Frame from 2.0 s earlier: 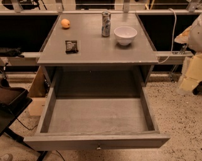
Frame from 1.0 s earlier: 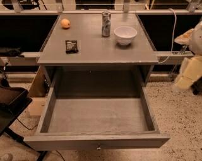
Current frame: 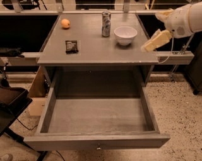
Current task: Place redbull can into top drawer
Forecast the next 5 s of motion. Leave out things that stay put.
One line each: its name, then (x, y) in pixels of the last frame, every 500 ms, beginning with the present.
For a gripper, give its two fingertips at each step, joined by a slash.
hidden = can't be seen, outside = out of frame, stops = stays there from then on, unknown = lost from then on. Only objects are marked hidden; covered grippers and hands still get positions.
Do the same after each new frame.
robot gripper: (143, 49)/(156, 14) (138, 45)/(152, 12) (133, 41)/(147, 12) (127, 38)/(142, 15) (121, 34)/(137, 18) (116, 32)/(133, 16) (111, 28)/(128, 14) (106, 27)/(124, 13) (103, 26)/(122, 13) (100, 25)/(118, 12) (97, 24)/(114, 12)

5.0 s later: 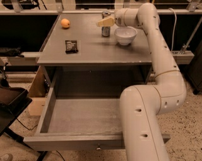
silver and blue Red Bull can: (106, 24) (105, 24) (104, 24) (104, 23) (103, 18) (102, 11) (106, 9) (113, 13) (124, 16) (131, 31) (128, 35)
robot gripper: (97, 24)/(114, 12) (98, 22)/(108, 13) (98, 20)/(103, 14) (98, 19)/(102, 14) (96, 14)/(101, 9) (95, 6)/(99, 2) (97, 4)/(101, 0) (104, 9)/(107, 4) (114, 13)/(117, 6) (120, 26)/(123, 19) (118, 30)/(121, 23)

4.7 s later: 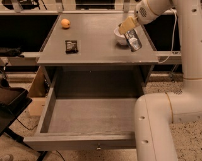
silver and blue Red Bull can: (130, 36) (127, 34) (129, 33) (134, 31) (140, 28) (144, 32) (150, 40) (152, 50) (150, 61) (147, 73) (137, 85)
robot gripper: (120, 31)/(122, 24) (117, 29)/(120, 22) (118, 28)/(121, 21) (122, 28)/(125, 20) (127, 25)/(129, 17) (130, 30)/(133, 21) (136, 38)/(138, 29) (138, 47)/(141, 38) (137, 58)/(139, 49) (135, 69)/(138, 60) (126, 82)/(130, 72)

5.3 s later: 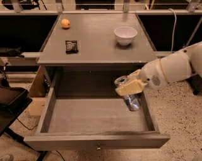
silver and blue Red Bull can: (128, 93) (114, 91) (112, 89) (115, 89) (113, 91) (112, 94) (113, 96) (112, 98) (112, 102) stops
robot gripper: (117, 91)/(123, 80) (104, 87)/(111, 78) (104, 84)/(111, 77) (108, 84)/(115, 78) (107, 87)/(115, 81) (106, 91)/(114, 83) (108, 94)/(115, 85) (107, 97)/(115, 88) (107, 102)/(115, 92) stops

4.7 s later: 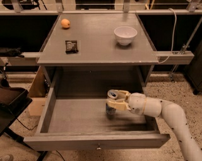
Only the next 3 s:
robot gripper: (107, 102)/(114, 92) (106, 104)/(113, 90) (108, 114)/(120, 86) (109, 112)/(120, 83) (115, 110)/(128, 79) (124, 109)/(140, 74) (132, 107)/(153, 69)

